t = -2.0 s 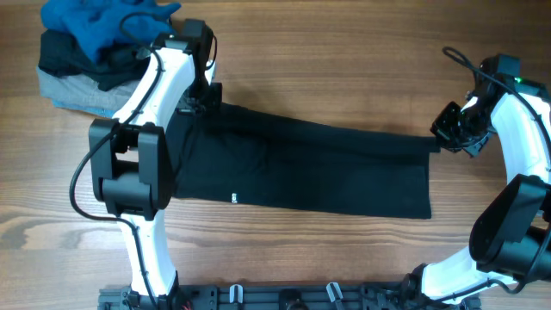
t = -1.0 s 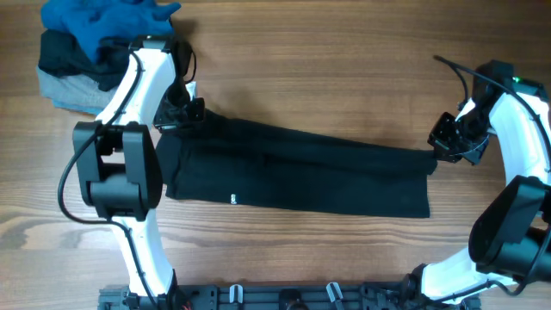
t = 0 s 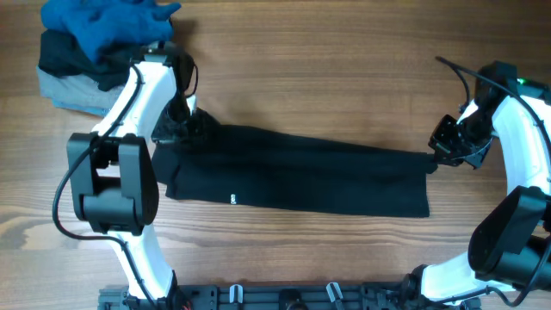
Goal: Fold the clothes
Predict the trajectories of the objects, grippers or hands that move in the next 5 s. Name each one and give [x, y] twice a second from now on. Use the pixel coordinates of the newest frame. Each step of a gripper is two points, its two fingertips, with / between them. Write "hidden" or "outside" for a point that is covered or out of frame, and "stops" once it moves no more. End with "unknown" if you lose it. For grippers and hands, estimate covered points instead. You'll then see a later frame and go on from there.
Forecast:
robot's left gripper: [187, 153]/[187, 153] [179, 161]/[201, 161] [198, 128]/[205, 127] [217, 131]/[221, 131] [234, 174]/[234, 174] [228, 172]/[228, 172] [227, 155]/[228, 155] [226, 155]/[229, 155] [226, 155]/[229, 155] [224, 154]/[230, 155] [219, 152]/[232, 153]
robot's right gripper: [435, 159]/[436, 160] [424, 168]/[438, 177] [427, 129]/[443, 141] [412, 132]/[429, 143] [411, 127]/[428, 139] [407, 156]/[417, 164] [395, 178]/[408, 189] [403, 159]/[416, 168] [415, 168]/[419, 170] [413, 160]/[426, 170] [407, 147]/[424, 160]

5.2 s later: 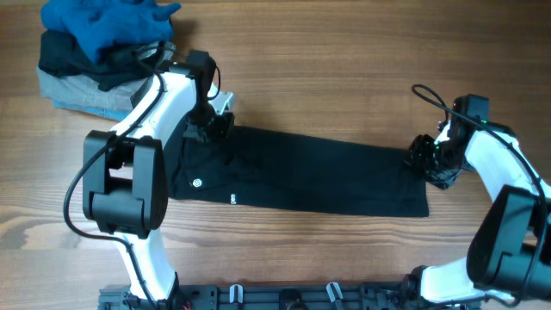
robot's left gripper: [221, 146]/[231, 147] [241, 119]/[243, 119] [246, 133]/[247, 133] [245, 132]/[245, 132] [230, 129]/[236, 130] [189, 101]/[208, 102] [169, 95]/[189, 96] [168, 94]/[189, 94] [168, 94]/[190, 94] stops
robot's right gripper: [405, 161]/[426, 177] [405, 170]/[417, 179] [405, 186]/[416, 194] [402, 200]/[407, 205] [395, 175]/[408, 186] [416, 156]/[443, 178] [407, 185]/[420, 196] [420, 202]/[424, 205] [420, 174]/[420, 174] [427, 175]/[437, 184] [413, 178]/[443, 198]

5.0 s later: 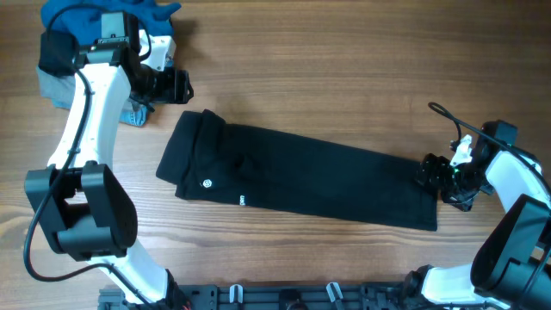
black garment with white logo: [287, 172] [285, 171] [313, 163] [278, 163] [271, 164] [270, 164] [270, 164] [272, 164] [278, 165] [283, 166] [290, 166]
robot's left gripper: [164, 93]/[192, 94] [164, 93]/[192, 94] [164, 93]/[192, 94] [164, 93]/[192, 94] [164, 93]/[192, 94] [173, 95]/[191, 95] [163, 87]/[189, 88] [165, 110]/[195, 110] [183, 167]/[216, 165] [216, 159]/[237, 158] [214, 154]/[215, 154]
robot's right gripper: [413, 178]/[443, 198] [407, 183]/[408, 184] [431, 142]/[432, 143] [328, 139]/[330, 140] [299, 139]/[317, 148] [349, 148]/[350, 148] [295, 176]/[296, 176] [309, 159]/[310, 159] stops

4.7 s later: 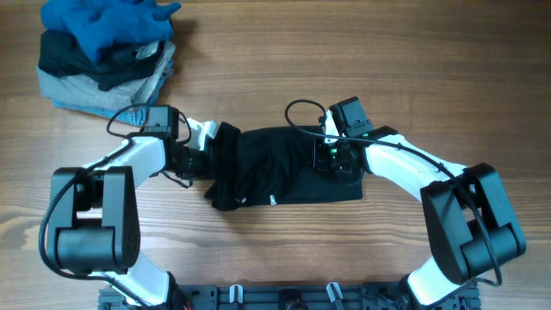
black garment with white logo: [285, 166] [293, 166] [301, 167] [300, 167] [295, 167] [289, 166] [291, 166] [292, 164] [289, 163] [285, 163] [284, 163]
robot's left gripper: [228, 169]/[232, 169] [218, 139]/[218, 139] [309, 158]/[311, 159] [296, 155]/[330, 167] [265, 140]/[265, 140] [264, 157]/[267, 158] [262, 157]/[264, 158] [236, 166]/[263, 167] [253, 180]/[254, 180] [245, 172]/[245, 172] [216, 145]/[243, 135]
robot's right gripper: [309, 163]/[310, 163] [314, 154]/[317, 154] [380, 151]/[383, 153] [374, 152]/[379, 155] [309, 139]/[309, 139] [323, 152]/[325, 152] [316, 170]/[316, 170] [319, 182]/[321, 183] [323, 146]/[324, 146] [302, 146]/[302, 145] [315, 159]/[317, 159]

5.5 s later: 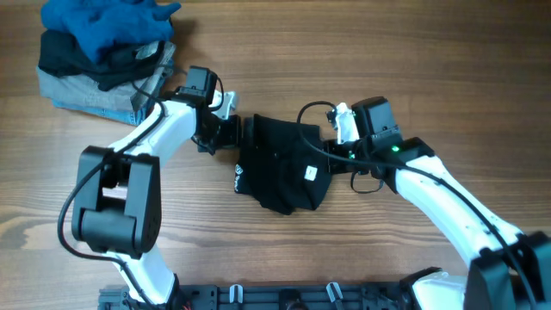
black garment with white logo: [283, 163] [284, 166] [271, 154] [199, 99] [112, 34] [91, 19] stops
robot's left gripper: [228, 145]/[260, 142] [254, 160]/[275, 165] [262, 171]/[264, 171] outside [92, 51]/[109, 26] [75, 34]/[103, 5] [151, 83]/[208, 92] [143, 93]/[201, 99] stops
robot's right gripper: [314, 159]/[317, 159] [310, 172]/[312, 172] [332, 161]/[335, 161] [351, 136]/[354, 137] [351, 136]/[354, 137] [352, 138]/[354, 139] [398, 130]/[451, 121] [394, 147]/[441, 147] [407, 150]/[459, 146] [382, 161]/[428, 151] [380, 163]/[426, 153]

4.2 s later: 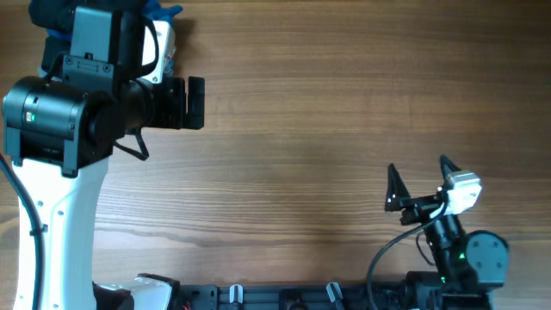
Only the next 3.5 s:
robot's left gripper: [142, 93]/[200, 99] [142, 93]/[200, 99] [142, 93]/[200, 99] [116, 42]/[182, 46] [105, 130]/[164, 133] [127, 150]/[177, 156] [150, 164]/[192, 164] [150, 164]/[192, 164]
robot's right gripper: [391, 163]/[439, 155] [380, 163]/[426, 153] stops

